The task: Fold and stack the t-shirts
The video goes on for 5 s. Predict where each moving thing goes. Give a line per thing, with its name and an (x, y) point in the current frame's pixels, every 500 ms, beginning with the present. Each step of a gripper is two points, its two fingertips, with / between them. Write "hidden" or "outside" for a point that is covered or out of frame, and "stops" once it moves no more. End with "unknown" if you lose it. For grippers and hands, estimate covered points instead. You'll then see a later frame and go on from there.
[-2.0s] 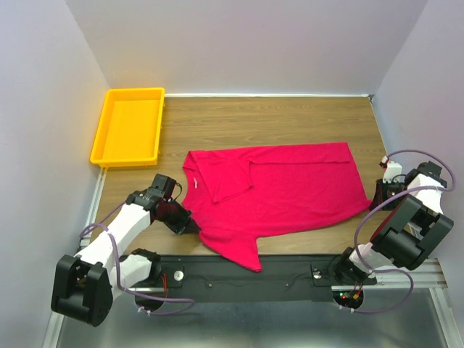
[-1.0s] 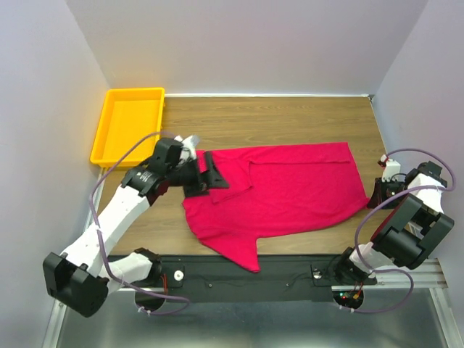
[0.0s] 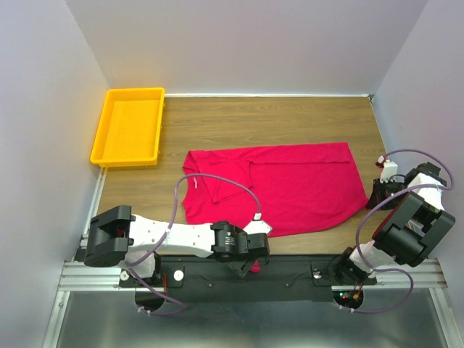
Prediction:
red t-shirt: (270, 194) (270, 194) (269, 194) (272, 189) (273, 188) (273, 188) (273, 188) (273, 187) (273, 186) (273, 184) (273, 182)
robot's left gripper: (229, 256)/(242, 268) (232, 255)/(238, 262) (244, 243)/(244, 243) (239, 200)/(244, 203) (235, 196)/(247, 204) (229, 215)/(239, 224) (230, 216)/(234, 219) (233, 212)/(233, 212) (225, 195)/(225, 195) (213, 188)/(213, 188) (210, 183)/(210, 183)

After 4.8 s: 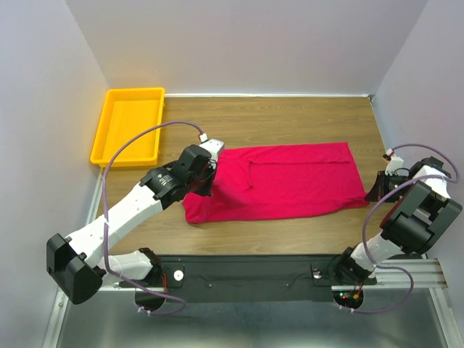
robot's left gripper: (211, 185)/(211, 185) (207, 177)/(207, 177) (206, 171)/(206, 171) (205, 169)/(205, 169) (206, 169)/(206, 169) (207, 168)/(207, 168) (206, 169)/(206, 169) (206, 167)/(206, 167) (207, 168)/(207, 168) (207, 168)/(207, 168) (210, 164)/(210, 164)
robot's right gripper: (366, 199)/(366, 199) (368, 192)/(368, 192) (364, 190)/(364, 190) (364, 188)/(364, 188) (364, 187)/(364, 187) (360, 186)/(360, 186) (359, 183)/(359, 183) (357, 182)/(357, 182) (357, 177)/(360, 179) (362, 165)/(368, 168) (351, 171)/(356, 174)

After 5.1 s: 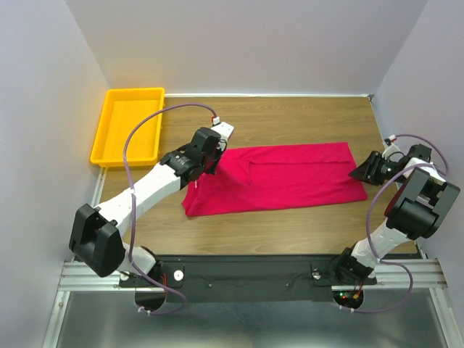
robot's left gripper: (211, 161)/(211, 161) (217, 158)/(217, 158) (221, 160)/(221, 160) (225, 162)/(225, 162) (229, 162)/(229, 162) (228, 162)/(228, 162) (221, 155)/(223, 157) (204, 144)/(219, 151) (182, 164)/(203, 165) (186, 188)/(204, 185) (185, 185)/(203, 181)
robot's right gripper: (349, 174)/(354, 177) (348, 175)/(353, 178) (348, 175)/(353, 178) (348, 175)/(353, 178) (348, 175)/(353, 178) (347, 176)/(352, 178) (347, 176)/(352, 179) (333, 174)/(339, 174) (287, 165)/(292, 159) (234, 173)/(238, 169) (227, 177)/(231, 175)

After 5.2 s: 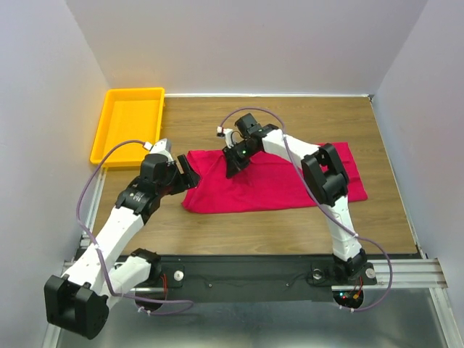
robot's left gripper: (182, 182)/(199, 177) (176, 189)/(193, 184) (183, 177)/(200, 172) (177, 174)/(193, 167) (176, 169)/(193, 163) (174, 177)/(191, 172) (175, 179)/(191, 173) stops
robot's right gripper: (227, 178)/(227, 177) (212, 208)/(215, 201) (216, 200)/(219, 189) (216, 196)/(216, 184) (219, 175)/(222, 163) (219, 178)/(223, 169) (220, 182)/(224, 174) (219, 181)/(223, 174) (219, 181)/(223, 174) (217, 186)/(221, 179) (219, 186)/(222, 179)

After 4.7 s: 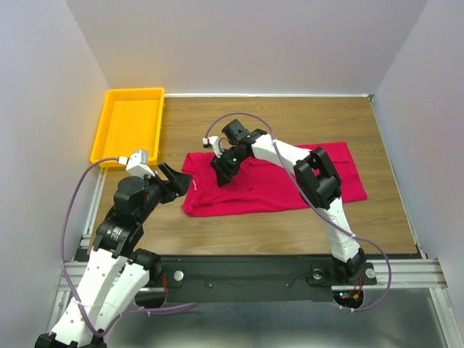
robot's left gripper: (174, 181)/(191, 175) (174, 181)/(191, 175) (176, 184)/(192, 178) (180, 186)/(195, 179) (184, 192)/(198, 185) (186, 196)/(199, 188) (188, 199)/(201, 191) (189, 200)/(201, 192) (189, 197)/(202, 190) (209, 157)/(220, 155) (215, 164)/(224, 163)
robot's right gripper: (218, 186)/(222, 179) (219, 185)/(221, 181) (221, 175)/(221, 175) (233, 169)/(233, 169) (240, 163)/(240, 163) (246, 164)/(246, 164) (253, 164)/(253, 164) (258, 165)/(258, 165) (256, 163)/(256, 163) (256, 170)/(256, 170) (255, 169)/(255, 169)

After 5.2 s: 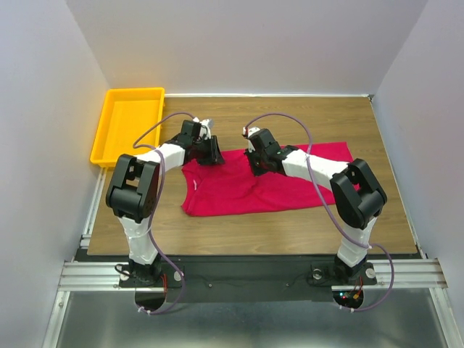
robot's left gripper: (218, 163)/(224, 162) (222, 160)/(222, 160) (224, 152)/(224, 152) (222, 155)/(222, 155) (221, 154)/(221, 154) (218, 157)/(220, 157) (204, 137)/(210, 137) (215, 161)/(222, 161) (220, 159)/(227, 159) (224, 155)/(224, 155) (226, 151)/(226, 151)
robot's right gripper: (255, 169)/(255, 169) (255, 169)/(255, 169) (256, 167)/(256, 167) (258, 161)/(258, 161) (259, 161)/(259, 161) (258, 162)/(261, 161) (263, 157)/(272, 154) (273, 157)/(280, 153) (277, 159)/(283, 155) stops

